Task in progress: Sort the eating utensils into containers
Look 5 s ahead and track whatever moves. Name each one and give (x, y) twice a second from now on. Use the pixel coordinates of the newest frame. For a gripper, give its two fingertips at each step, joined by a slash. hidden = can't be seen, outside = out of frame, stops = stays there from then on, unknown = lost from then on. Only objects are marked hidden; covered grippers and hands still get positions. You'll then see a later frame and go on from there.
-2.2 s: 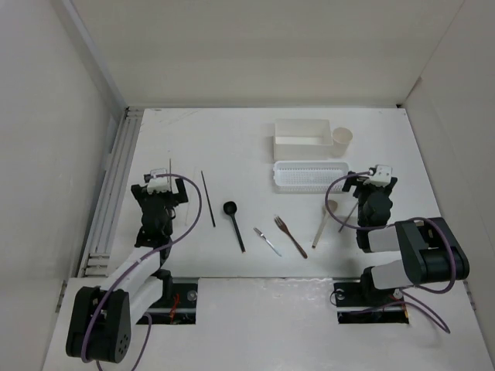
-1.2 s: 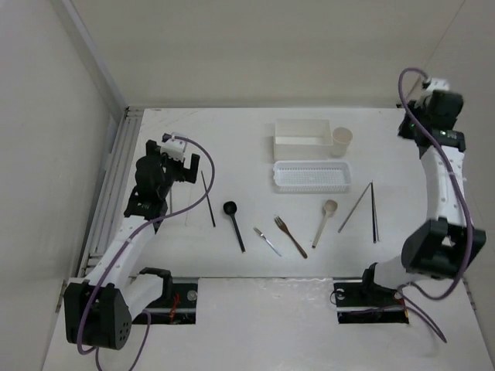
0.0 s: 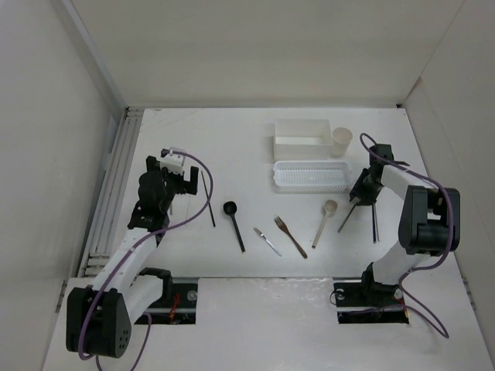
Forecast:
silver metal chopstick: (354, 207) (361, 201) (370, 189) (380, 162) hidden (312, 178) (312, 181) stops
robot's right gripper: (352, 200)/(358, 204) (358, 203)/(358, 203) (374, 189)/(374, 189) (375, 134)/(375, 134) (308, 141)/(308, 141) (307, 170)/(307, 170) (310, 169)/(310, 167) (388, 143)/(398, 142) (370, 201)/(376, 203) (371, 207)/(374, 208) (373, 209)/(377, 210)

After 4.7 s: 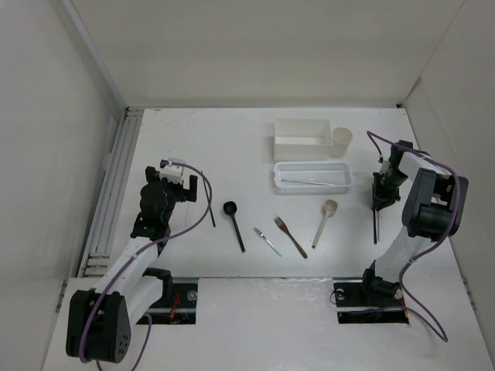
black chopstick: (374, 213) (373, 213) (377, 197) (365, 164) hidden (311, 169) (311, 172) stops
white chopstick: (378, 210) (378, 210) (378, 210) (378, 210) (378, 210) hidden hidden (378, 210) (378, 210) (378, 210) (385, 185)
robot's right gripper: (373, 209)/(377, 210) (373, 209)/(374, 209) (377, 192)/(377, 192) (376, 162)/(376, 162) (318, 153)/(318, 153) (310, 164)/(310, 164) (311, 167)/(312, 157) (396, 160)/(413, 160) (375, 204)/(390, 205) (377, 209)/(377, 209) (390, 185)/(390, 185)

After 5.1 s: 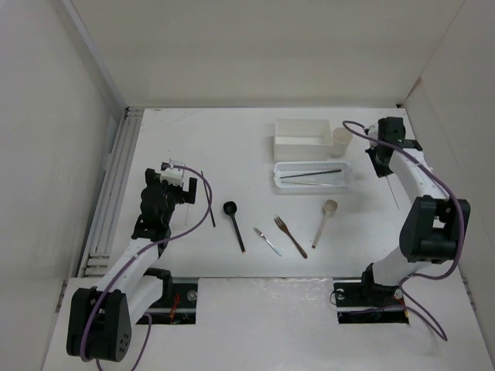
white chopstick: (387, 178) (329, 162) (311, 175) (310, 178) stops
beige spoon: (325, 222) (325, 222) (325, 222) (325, 222) (325, 222) (325, 222) (324, 213) (323, 159) (316, 116) (304, 130) (303, 135)
robot's left gripper: (163, 174)/(192, 180) (161, 173)/(190, 178) (160, 174)/(189, 177) (160, 174)/(189, 177) (163, 174)/(191, 176) (164, 170)/(192, 173) (164, 169)/(193, 173) (180, 167)/(205, 182) (200, 168)/(218, 190) stops
robot's right gripper: (386, 174)/(386, 174) (322, 154)/(322, 154) (311, 170)/(310, 168) (311, 160)/(315, 145) (322, 176)/(345, 179) (316, 222)/(337, 229) (324, 224)/(324, 224) (323, 148)/(325, 147) (308, 112)/(309, 110) (300, 130)/(300, 128) (302, 135)/(302, 129)

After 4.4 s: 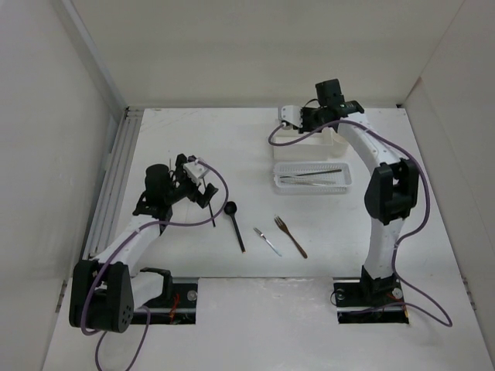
beige spoon: (305, 129) (303, 135) (302, 140) (302, 141) hidden hidden hidden hidden (302, 141) (302, 141) hidden
silver metal chopstick: (170, 186) hidden hidden (170, 186) (170, 186) (170, 186) (169, 186) (172, 186) (179, 162) (266, 133) (305, 154)
robot's left gripper: (199, 168)/(218, 189) (197, 168)/(217, 188) (195, 165)/(216, 185) (174, 168)/(191, 170) (150, 166)/(172, 166) (158, 180)/(173, 180) (167, 186)/(173, 186) (173, 185)/(175, 185) (177, 162)/(179, 163) (273, 135)/(273, 136) (306, 154)/(306, 156)
robot's right gripper: (302, 126)/(302, 124) (301, 135)/(301, 132) (303, 131)/(308, 111) (292, 118)/(320, 99) (286, 138)/(311, 121) (286, 145)/(310, 127) (288, 144)/(312, 126) (292, 142)/(316, 124) (312, 132)/(339, 118) (364, 107)/(398, 103) (365, 116)/(400, 110)

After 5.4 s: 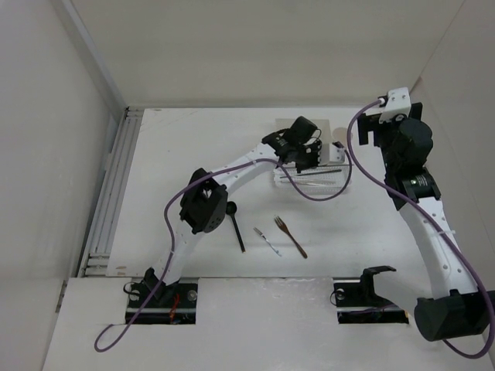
robot's left gripper: (316, 167)/(316, 168) (312, 163)/(313, 170) (304, 160)/(304, 167) (261, 158)/(264, 164) (269, 169)/(272, 176) (268, 173)/(271, 179) (270, 170)/(273, 177) (270, 168)/(273, 177) (270, 163)/(274, 173) (274, 162)/(278, 173) (288, 151)/(290, 161)

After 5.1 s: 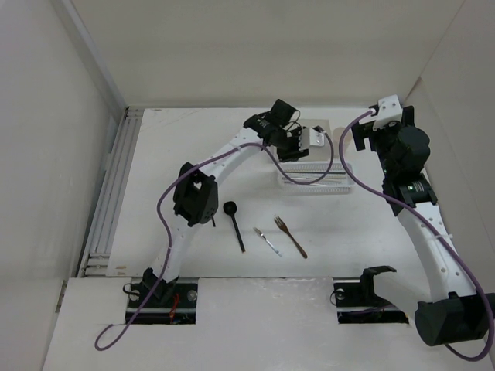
robot's left gripper: (297, 151)/(297, 161) (296, 173)/(295, 180) (296, 167)/(296, 173) (293, 172)/(293, 179) (292, 172)/(292, 176) (299, 166)/(300, 174) (290, 147)/(294, 155) (203, 150)/(213, 153) (180, 187)/(190, 189) (184, 190)/(194, 193) (186, 192)/(196, 195)
robot's right gripper: (360, 124)/(394, 114) (356, 128)/(388, 117) (356, 128)/(388, 116) (355, 128)/(387, 116) (355, 128)/(387, 116) (355, 128)/(386, 116) (357, 130)/(389, 122) (384, 150)/(412, 158) (369, 175)/(394, 183) (363, 174)/(388, 179) (359, 175)/(384, 179)

